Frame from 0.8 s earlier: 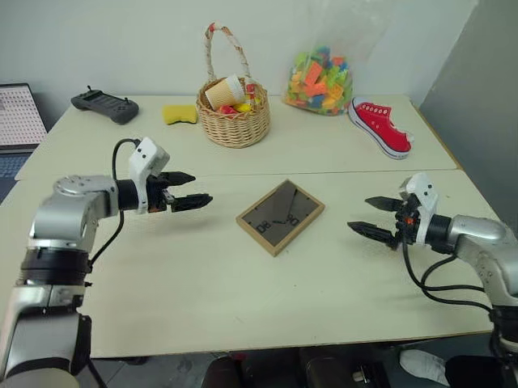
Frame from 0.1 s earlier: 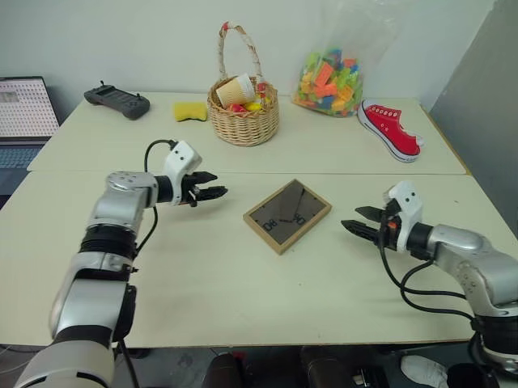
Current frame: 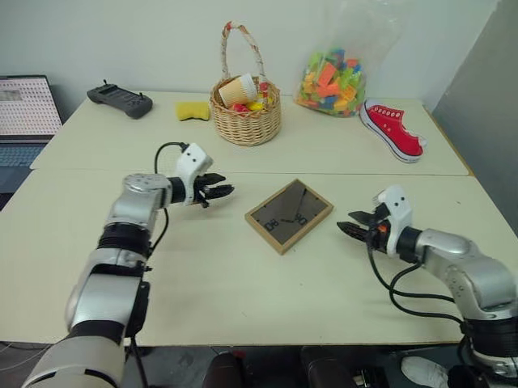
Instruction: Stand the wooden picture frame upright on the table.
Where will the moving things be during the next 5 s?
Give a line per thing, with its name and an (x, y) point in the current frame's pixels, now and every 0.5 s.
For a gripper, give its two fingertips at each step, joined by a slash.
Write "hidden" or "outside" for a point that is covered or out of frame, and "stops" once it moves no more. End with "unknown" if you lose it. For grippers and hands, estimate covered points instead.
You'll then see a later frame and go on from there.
wooden picture frame: (287, 216) (285, 215) (279, 219) (266, 240) (264, 245) (265, 247) (261, 250) (259, 254) (262, 220) (265, 191) (270, 180)
left gripper: (235, 188)/(226, 178) (250, 200)/(249, 195) (252, 221)/(250, 218) (244, 250)/(242, 246) (226, 267)/(223, 264) (233, 271)/(229, 269) (252, 266)/(247, 268) (258, 272)/(253, 275) (248, 237)/(244, 240) (247, 211)/(243, 215) (252, 202)/(248, 205)
right gripper: (336, 223)/(348, 213) (320, 218)/(327, 215) (308, 214)/(312, 213) (291, 229)/(294, 227) (303, 229)/(307, 228) (300, 231)/(303, 229) (286, 234)/(290, 232) (283, 234)/(287, 233) (298, 229)/(301, 227) (281, 197)/(288, 184) (259, 186)/(270, 167)

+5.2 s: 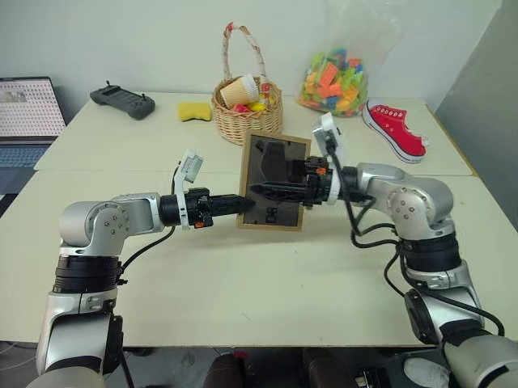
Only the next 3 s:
wooden picture frame: (274, 181) (277, 198) (285, 200) (290, 201) (295, 203) (285, 175) (273, 197)
left gripper: (256, 203)/(252, 206) (256, 212)/(251, 215) (262, 211)/(257, 215) (267, 212)/(262, 216) (266, 206)/(259, 209) (234, 209)/(213, 199) (240, 240)/(217, 222)
right gripper: (249, 188)/(261, 167) (319, 196)/(334, 160) (325, 160)/(320, 180) (309, 171)/(310, 194) (311, 179)/(316, 195) (289, 199)/(298, 188) (274, 221)/(280, 213)

